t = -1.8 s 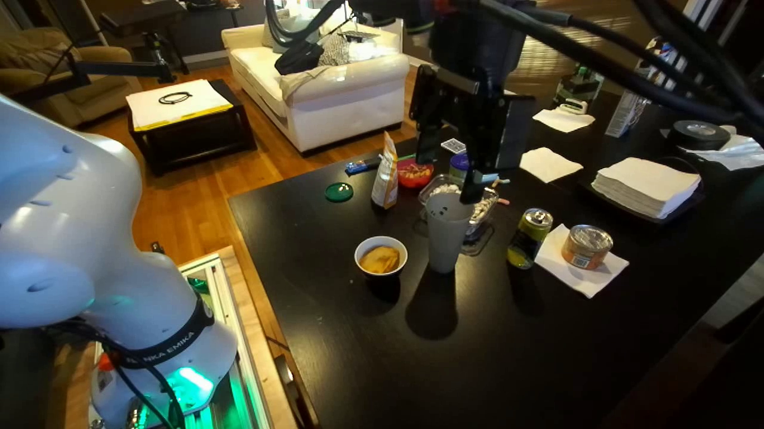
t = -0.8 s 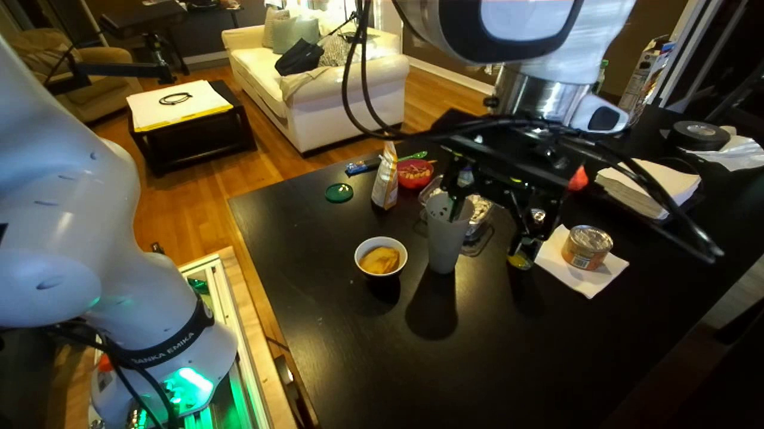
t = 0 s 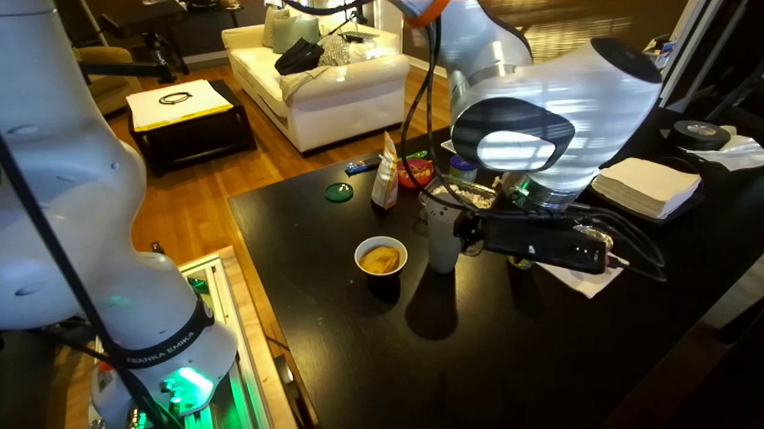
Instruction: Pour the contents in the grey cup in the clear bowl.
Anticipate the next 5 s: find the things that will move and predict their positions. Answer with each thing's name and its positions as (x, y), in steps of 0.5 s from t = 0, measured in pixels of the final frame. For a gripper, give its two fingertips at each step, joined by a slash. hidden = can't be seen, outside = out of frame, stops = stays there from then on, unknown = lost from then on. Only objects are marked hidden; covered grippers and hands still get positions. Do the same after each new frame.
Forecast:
gripper: (514, 261)/(465, 250) (488, 261)/(448, 257) (472, 251)/(437, 246) (467, 252)/(433, 248) (462, 258)/(428, 256) (466, 255)/(432, 252) (461, 252)/(428, 248) (454, 258)/(422, 253) (458, 255)/(426, 248) stops

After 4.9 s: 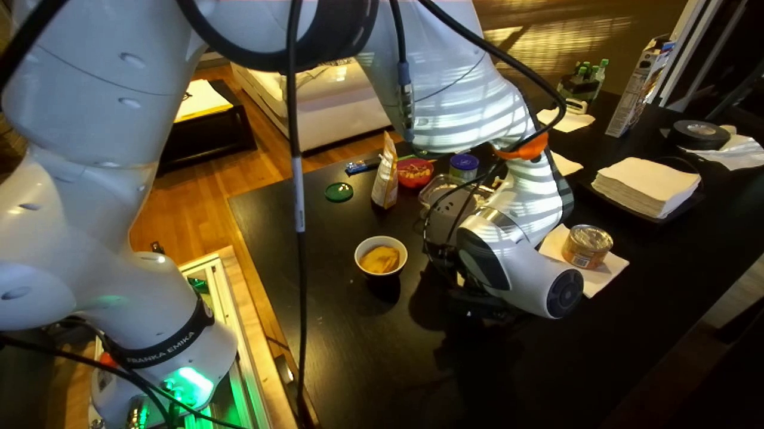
grey cup: (449, 225) (452, 223) (459, 219) (462, 217) (466, 210) (470, 204) (469, 200) (467, 195) (471, 187) (467, 179) (467, 180)
gripper: (457, 256)/(425, 249) (459, 254)/(428, 247) (455, 252)/(431, 247) (456, 252)/(432, 248) (470, 258)/(444, 252) (476, 257)/(449, 249) (476, 252)/(447, 243) (475, 244)/(444, 234) (479, 224)/(447, 210) (474, 209)/(442, 193) (475, 212)/(443, 196)

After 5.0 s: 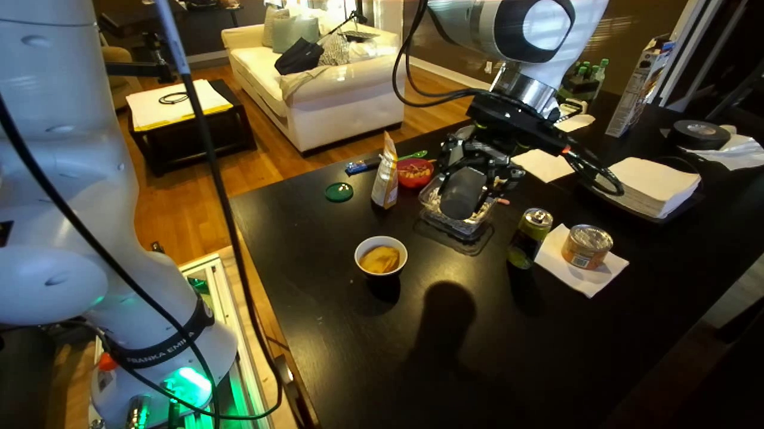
grey cup: (467, 180) (468, 178) (471, 171) (474, 163) (476, 160) (478, 159) (482, 158) (485, 157) (489, 155) (491, 145) (495, 133)
gripper: (475, 212)/(443, 196) (487, 204)/(450, 197) (498, 188)/(461, 190) (505, 173)/(469, 181) (505, 174)/(469, 182) (510, 169)/(474, 179) (517, 158)/(483, 170) (522, 149)/(489, 163) (527, 142)/(494, 157) (529, 125)/(497, 139) (534, 107)/(505, 120)

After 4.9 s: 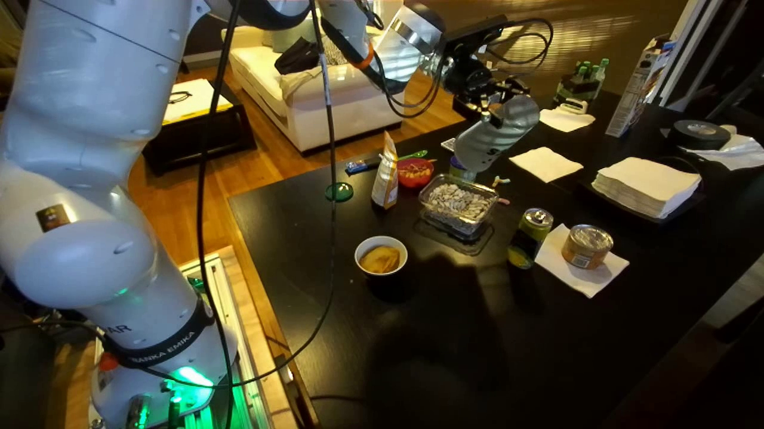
grey cup: (494, 133) (498, 129) (504, 134) (503, 144) (489, 169) (476, 182) (468, 183) (460, 183) (454, 184) (453, 186) (446, 188)
gripper: (533, 109)/(503, 122) (537, 104)/(508, 117) (546, 115)/(518, 129) (546, 143)/(521, 159) (529, 177)/(506, 194) (507, 196)/(483, 211) (496, 201)/(472, 216) (487, 200)/(465, 215) (487, 199)/(465, 214) (485, 203)/(461, 216) (480, 209)/(454, 221)

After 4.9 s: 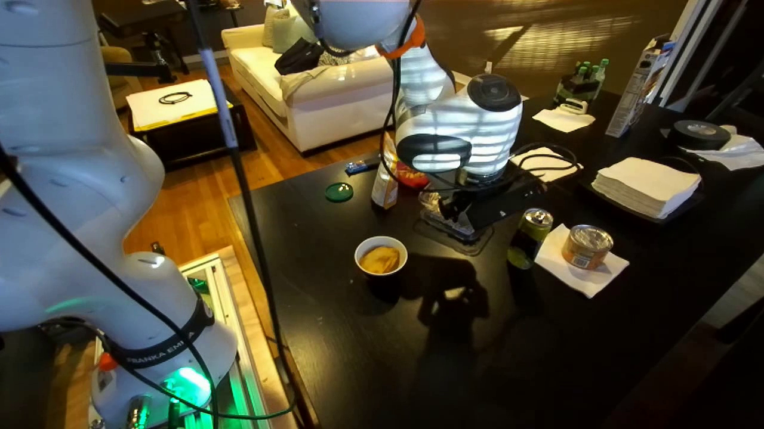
grey cup: (446, 187) (443, 190) (437, 202) (433, 212) (434, 216) (435, 217) (436, 219) (437, 222) (438, 225) (441, 227) (444, 230)
gripper: (480, 208)/(455, 220) (482, 208)/(455, 219) (473, 220)/(446, 231) (461, 231)/(434, 241) (453, 238)/(426, 247) (449, 243)/(423, 251) (451, 242)/(426, 249) (451, 247)/(426, 254) (449, 251)/(423, 257) (450, 254)/(424, 258) (460, 258)/(425, 262)

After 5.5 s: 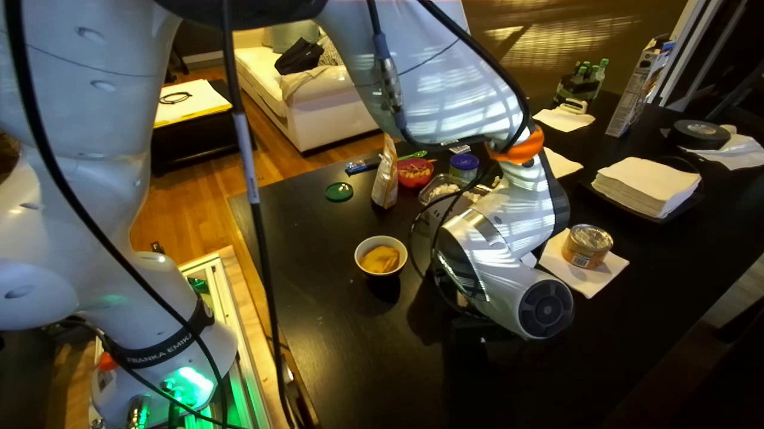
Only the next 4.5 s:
gripper: (472, 272)/(434, 275) (493, 294)/(450, 291) (496, 274)/(448, 268) (492, 222)/(441, 221) (477, 175)/(424, 181) (465, 160)/(413, 168) (455, 145)/(406, 151) (427, 143)/(383, 133) (417, 148)/(379, 132) (418, 147)/(380, 131)

